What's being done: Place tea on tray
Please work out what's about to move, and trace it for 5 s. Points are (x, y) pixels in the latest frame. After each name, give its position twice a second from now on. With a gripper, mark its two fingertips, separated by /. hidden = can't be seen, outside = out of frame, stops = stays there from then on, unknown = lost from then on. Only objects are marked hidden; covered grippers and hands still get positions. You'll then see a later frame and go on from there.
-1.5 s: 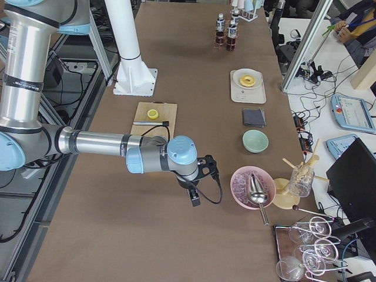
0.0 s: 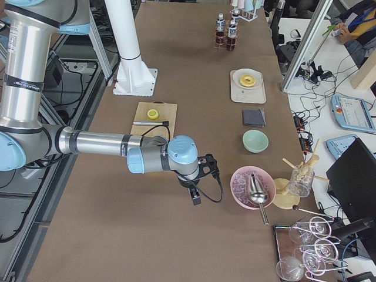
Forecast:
tea bottle with white cap: (220, 29) (220, 29) (220, 29) (220, 29) (220, 29) (220, 29) (220, 29) (221, 27) (222, 18) (220, 15) (214, 25)
robot's left gripper: outside outside (218, 2)/(216, 6) (221, 10)/(219, 15) (222, 14)/(220, 18) (222, 16)/(221, 19) (222, 18)/(222, 19) (223, 15)/(223, 17) (226, 3)/(225, 5) outside outside

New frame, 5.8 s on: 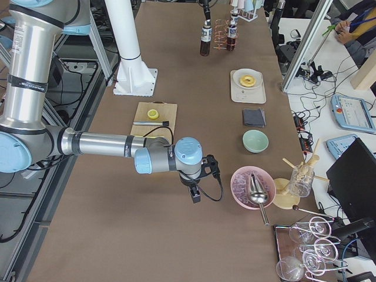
tea bottle with white cap: (206, 39) (201, 55) (197, 70) (197, 72) stops
robot's left gripper: (208, 27)/(209, 28) (204, 47)/(205, 50) (200, 56)/(201, 58) (199, 56)/(200, 59) (197, 51)/(199, 58) (200, 42)/(201, 48) (206, 30)/(206, 36) (208, 23)/(207, 28) (206, 21)/(205, 25) stops
robot's right gripper: (188, 179)/(195, 198) (188, 179)/(195, 198) (188, 179)/(194, 198) (187, 179)/(194, 198) (193, 165)/(199, 184) (203, 117)/(207, 133) (196, 77)/(196, 90) (189, 54)/(189, 65) (192, 53)/(191, 63) (196, 58)/(196, 67) (198, 61)/(198, 64)

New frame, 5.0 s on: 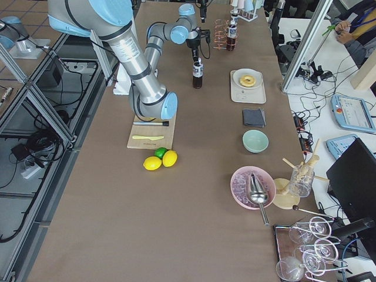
tea bottle with white cap: (197, 73) (210, 72) (223, 71) (235, 75) (246, 82) (249, 85) (249, 85) hidden hidden hidden hidden
robot's left gripper: (205, 20)/(203, 24) (205, 20)/(203, 24) (202, 14)/(201, 18) (197, 10)/(196, 13) (196, 7)/(195, 10) (197, 7)/(196, 9) (197, 7)/(196, 9) (197, 8)/(196, 10) (201, 2)/(199, 6) outside outside
robot's right gripper: (197, 61)/(197, 65) (202, 58)/(202, 61) (220, 56)/(220, 60) (243, 62)/(244, 65) (250, 69)/(251, 73) (251, 71)/(252, 75) (251, 71)/(252, 75) (254, 66)/(257, 77) (254, 86)/(259, 99) (239, 126)/(247, 142) (214, 157)/(222, 175)

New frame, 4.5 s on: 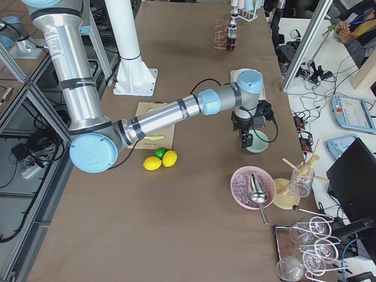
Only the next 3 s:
robot's right gripper: (237, 130)/(244, 146) (213, 159)/(221, 177) (209, 165)/(217, 184) stops

